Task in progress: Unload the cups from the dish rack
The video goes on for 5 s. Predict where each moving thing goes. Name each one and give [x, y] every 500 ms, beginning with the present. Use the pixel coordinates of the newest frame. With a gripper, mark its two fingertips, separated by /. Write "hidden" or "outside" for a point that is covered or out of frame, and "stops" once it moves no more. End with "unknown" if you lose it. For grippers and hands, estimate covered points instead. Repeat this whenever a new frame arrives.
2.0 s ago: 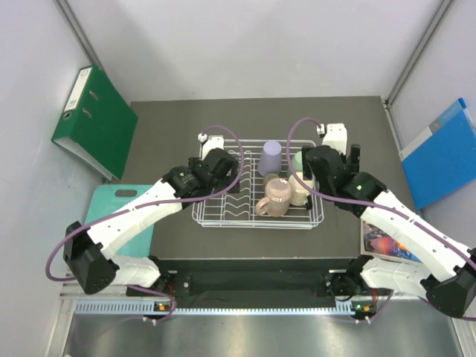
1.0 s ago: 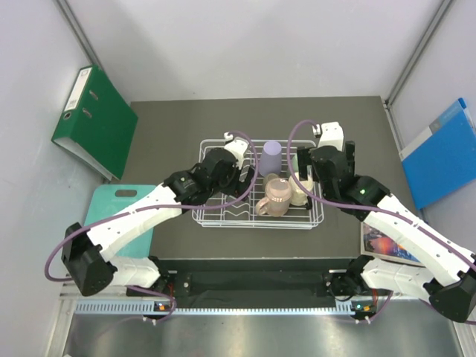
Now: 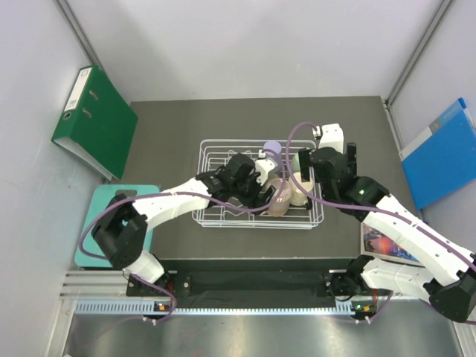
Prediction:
large pink mug: [276, 198] [278, 196] [279, 195] [278, 195] [272, 184] [277, 157] [239, 128] [255, 132] [259, 137] [274, 138] [306, 136]
robot's left gripper: [253, 193]/[268, 208] [263, 198]/[269, 205] [263, 199]/[266, 203] [263, 200]/[266, 203] [257, 191]/[260, 195] [263, 171]/[267, 174] [239, 143]/[241, 141] [253, 149]/[253, 147] [262, 159]/[263, 158] [268, 163]/[269, 161] [254, 151]/[262, 149]
robot's right gripper: [310, 164]/[341, 160] [310, 167]/[341, 163] [309, 168]/[340, 163] [309, 168]/[340, 164] [309, 167]/[340, 163] [303, 141]/[335, 144] [298, 131]/[316, 137] [279, 135]/[289, 137] [262, 134]/[269, 136] [261, 136]/[262, 136] [294, 131]/[296, 132]

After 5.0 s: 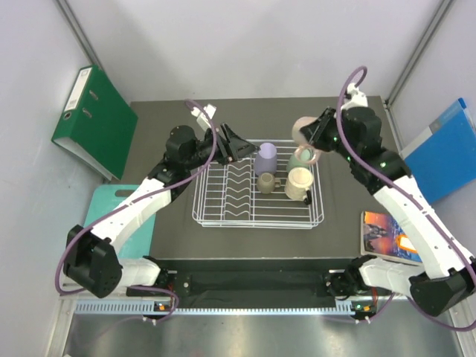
large pink mug: [309, 135] [358, 122] [363, 165] [356, 178] [355, 175] stops
robot's left gripper: [250, 151]/[260, 148] [222, 156]/[237, 150] [211, 170]/[226, 165] [209, 171]/[224, 167] [210, 173]/[226, 168] [208, 174]/[227, 168] [209, 169]/[233, 163] [229, 173]/[254, 173] [223, 170]/[249, 169] [219, 173]/[245, 172] [215, 177]/[240, 175]
robot's right gripper: [303, 129]/[306, 130] [351, 124]/[354, 125] [354, 158]/[357, 159] [345, 169]/[347, 171] [340, 167]/[347, 171] [342, 152]/[352, 157] [304, 126]/[326, 129] [295, 168]/[317, 167] [298, 185]/[316, 183] [297, 193]/[312, 190] [294, 194]/[304, 192]

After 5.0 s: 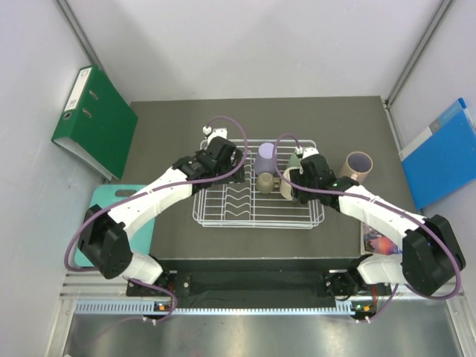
cream mug with black handle: [294, 184] [298, 183] [297, 167] [288, 139] [282, 135] [280, 136] [279, 137] [276, 140] [265, 144] [259, 144] [255, 139]
robot's left gripper: [215, 177]/[241, 175] [214, 177]/[240, 175] [214, 177]/[240, 175] [220, 165]/[243, 158] [242, 145]/[250, 138] [259, 141]/[262, 136] [253, 142]/[259, 137] [256, 140]/[261, 137] [265, 144]/[266, 143] [269, 145]/[269, 145] [267, 137]/[269, 137]
robot's right gripper: [293, 193]/[305, 191] [301, 196]/[303, 196] [301, 185]/[304, 185] [289, 155]/[291, 155] [283, 152]/[283, 152] [282, 154]/[282, 154] [280, 155]/[280, 155] [277, 157]/[277, 157] [265, 164]/[266, 164] [261, 166]/[262, 166] [267, 154]/[278, 152]

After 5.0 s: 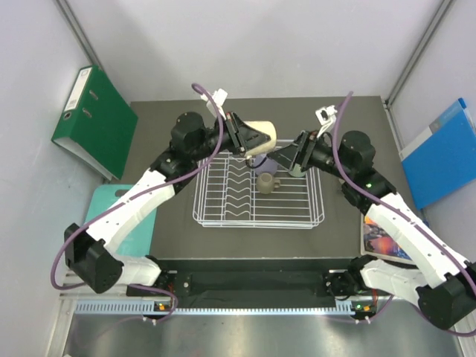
cream mug with black handle: [257, 139] [214, 135] [185, 149] [173, 156] stops
robot's left gripper: [267, 137]/[269, 137] [214, 129]/[217, 128] [182, 149]/[185, 149] [181, 161]/[184, 160] [184, 159]/[188, 158] [171, 152]/[186, 147] [183, 151]/[205, 142] [200, 165]/[221, 159] [197, 169]/[219, 162] [198, 171]/[220, 165] [201, 172]/[222, 166]
robot's right gripper: [267, 154]/[278, 152] [291, 150]/[308, 151] [296, 155]/[315, 156] [301, 160]/[319, 160] [301, 161]/[320, 162] [298, 163]/[316, 163] [282, 178]/[298, 175] [273, 187]/[287, 183] [265, 182]/[279, 178] [263, 182]/[273, 179] [264, 192]/[271, 189]

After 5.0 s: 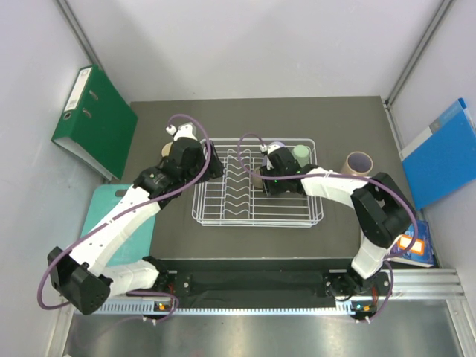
small olive mug: [260, 178] [260, 178] [262, 177] [261, 177] [261, 177] [261, 158] [261, 148] [260, 146] [260, 147] [261, 146] [253, 151]
robot's left gripper: [201, 172]/[222, 166] [203, 173]/[224, 167] [206, 176]/[227, 172] [208, 176]/[229, 172] [210, 177]/[231, 173] [210, 173]/[235, 166] [227, 143]/[236, 134] [253, 145]/[253, 138] [254, 151]/[256, 145] [248, 151]/[252, 145] [260, 156]/[262, 151]
robot's right gripper: [264, 191]/[271, 189] [265, 191]/[274, 188] [266, 190]/[275, 187] [262, 187]/[269, 184] [264, 185]/[267, 184] [264, 170]/[266, 169] [270, 158]/[271, 158] [263, 159]/[263, 159] [262, 161]/[263, 161] [266, 157]/[267, 157] [255, 165]/[255, 164]

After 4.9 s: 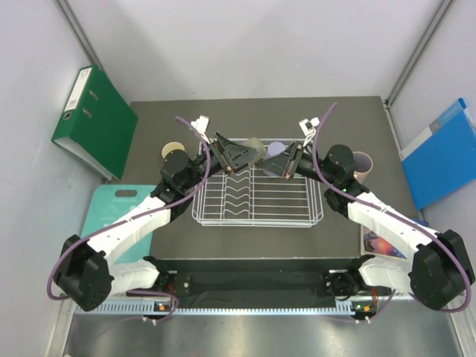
small olive mug: [254, 151] [252, 154] [252, 154] [244, 143] [198, 113] [158, 128] [148, 151] [150, 162] [150, 163] [150, 162] hidden
robot's left gripper: [259, 156]/[262, 150] [260, 155]/[262, 151] [261, 154]/[262, 153] [257, 143]/[259, 142] [210, 111]/[214, 110] [161, 132]/[164, 131] [150, 151]/[153, 150] [159, 165]/[161, 163] [152, 162]/[165, 154] [151, 131]/[166, 118] [193, 144]/[215, 136]
robot's right gripper: [256, 163]/[257, 163] [255, 166]/[255, 166] [256, 168]/[257, 168] [258, 158]/[266, 154] [275, 154]/[289, 152] [284, 159]/[298, 157] [283, 161]/[297, 158] [285, 161]/[299, 159] [282, 161]/[297, 159] [284, 160]/[300, 158] [273, 152]/[295, 148]

